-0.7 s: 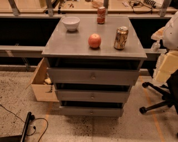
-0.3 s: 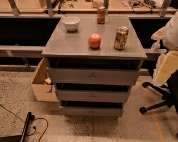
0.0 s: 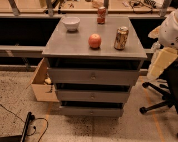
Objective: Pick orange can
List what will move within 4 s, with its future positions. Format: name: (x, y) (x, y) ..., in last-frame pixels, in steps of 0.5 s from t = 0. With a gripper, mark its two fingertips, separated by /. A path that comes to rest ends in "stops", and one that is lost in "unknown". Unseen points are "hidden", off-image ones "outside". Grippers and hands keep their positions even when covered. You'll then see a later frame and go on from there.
orange can: (121, 38) (121, 38) (121, 38) (121, 38) (121, 38) (121, 38) (123, 36) (126, 34) (129, 31)
robot gripper: (150, 77)/(149, 35) (142, 66)/(147, 32) (134, 57)/(145, 31) (128, 49)/(143, 30) (122, 44)/(139, 28) (115, 40)/(129, 25) (115, 35)/(126, 23) (118, 31)/(127, 21) (122, 27)/(128, 19)

